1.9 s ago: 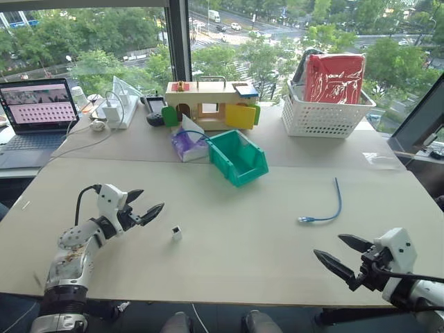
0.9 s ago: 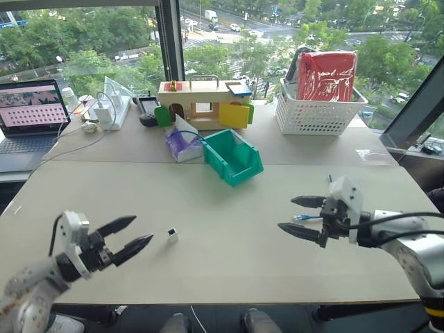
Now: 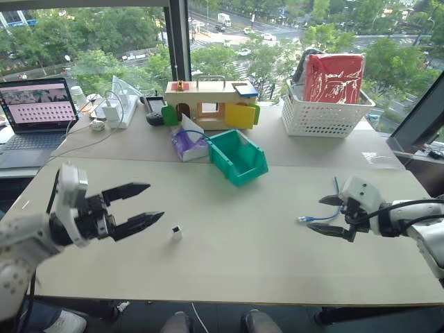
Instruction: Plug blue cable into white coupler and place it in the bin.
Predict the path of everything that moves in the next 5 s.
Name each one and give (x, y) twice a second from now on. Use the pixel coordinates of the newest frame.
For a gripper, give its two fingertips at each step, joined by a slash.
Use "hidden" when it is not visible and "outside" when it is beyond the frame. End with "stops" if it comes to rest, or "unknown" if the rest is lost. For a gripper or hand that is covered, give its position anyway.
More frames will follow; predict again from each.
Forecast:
blue ethernet cable: (327, 211) (327, 211) (316, 210) (271, 212) (272, 212) (273, 212) (273, 212) (283, 206) (303, 215) stops
left gripper: (151, 185)/(165, 212) (171, 159)/(178, 190) (190, 177)/(195, 208) (223, 180)/(224, 211) (230, 189)/(231, 216) (238, 199)/(238, 221) (246, 212)/(245, 221) (257, 210)/(258, 214) (274, 224)/(275, 229) stops
right gripper: (318, 201)/(306, 225) (316, 209)/(306, 227) (300, 217)/(297, 222) (248, 219)/(246, 223) (263, 216)/(255, 227) (278, 213)/(264, 230) (293, 209)/(275, 230) (282, 216)/(268, 225) (279, 217)/(271, 214) (277, 225)/(270, 219) (280, 227)/(275, 222)

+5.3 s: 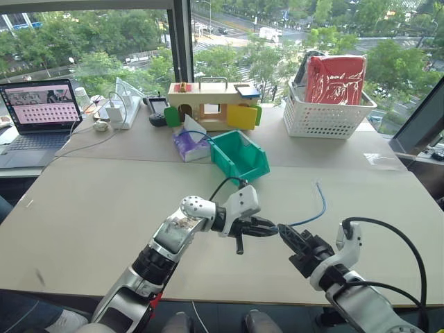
blue ethernet cable: (304, 216) (311, 203) (304, 185) (289, 169) (286, 161) (288, 157) (290, 157) (299, 162) (311, 166) (319, 164) (316, 165)
white coupler: hidden (177, 233) (177, 233) (177, 233) (177, 233) (177, 230) (186, 221) (221, 210) (243, 225) stops
left gripper: (276, 226)/(277, 232) (250, 186)/(257, 203) (196, 179)/(211, 199) (161, 208)/(183, 220) (165, 224)/(192, 231) (172, 225)/(192, 230) (187, 217)/(194, 223) (226, 207)/(227, 219) (249, 224)/(247, 234) (251, 224)/(248, 239) (241, 215)/(238, 240)
right gripper: (281, 228)/(278, 224) (286, 216)/(284, 211) (280, 198)/(278, 194) (268, 185)/(266, 182) (265, 181)/(263, 179) (267, 179)/(264, 177) (268, 179)/(265, 177) (274, 182)/(271, 179) (281, 186)/(279, 182) stops

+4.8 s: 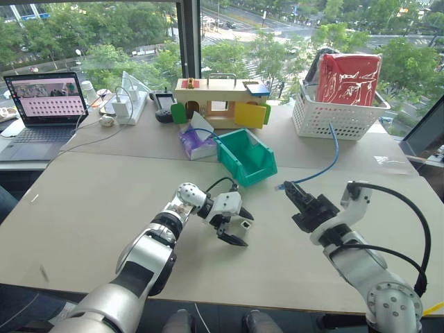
blue ethernet cable: (320, 164) (309, 168) (305, 173) (306, 179) (311, 180) (312, 180) (271, 203) (275, 201) (279, 200) (276, 198) (272, 195)
left gripper: (254, 220)/(248, 246) (221, 207)/(224, 231) (211, 225)/(225, 246) (220, 224)/(240, 241) (229, 221)/(252, 236) (239, 225)/(246, 234) (246, 230)/(253, 237) stops
right gripper: (287, 185)/(284, 181) (279, 187)/(277, 183) (275, 192)/(273, 188) (277, 197)/(275, 193) (280, 198)/(278, 194) (281, 198)/(279, 194) (252, 220)/(248, 220) (257, 221)/(253, 221) stops

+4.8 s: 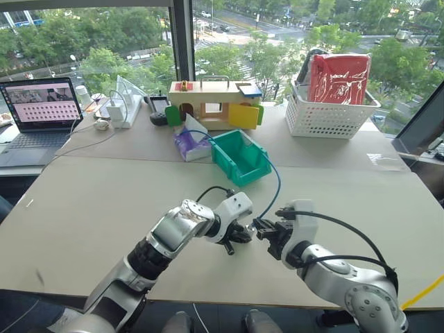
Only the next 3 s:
blue ethernet cable: (272, 194) (271, 195) (265, 194) (259, 194) (274, 200) (311, 131) (253, 121)
white coupler: (250, 232) (252, 234) (251, 235) (250, 237) (254, 237) (275, 165) (248, 158)
left gripper: (247, 232)/(252, 239) (250, 233)/(255, 241) (249, 234)/(255, 242) (248, 236)/(254, 243) (253, 231)/(262, 243) (241, 216)/(256, 242) (219, 191)/(241, 207)
right gripper: (257, 219)/(253, 221) (259, 221)/(255, 223) (258, 223)/(253, 225) (255, 224)/(251, 227) (264, 225)/(259, 228) (289, 155)/(284, 156) (255, 146)/(250, 149)

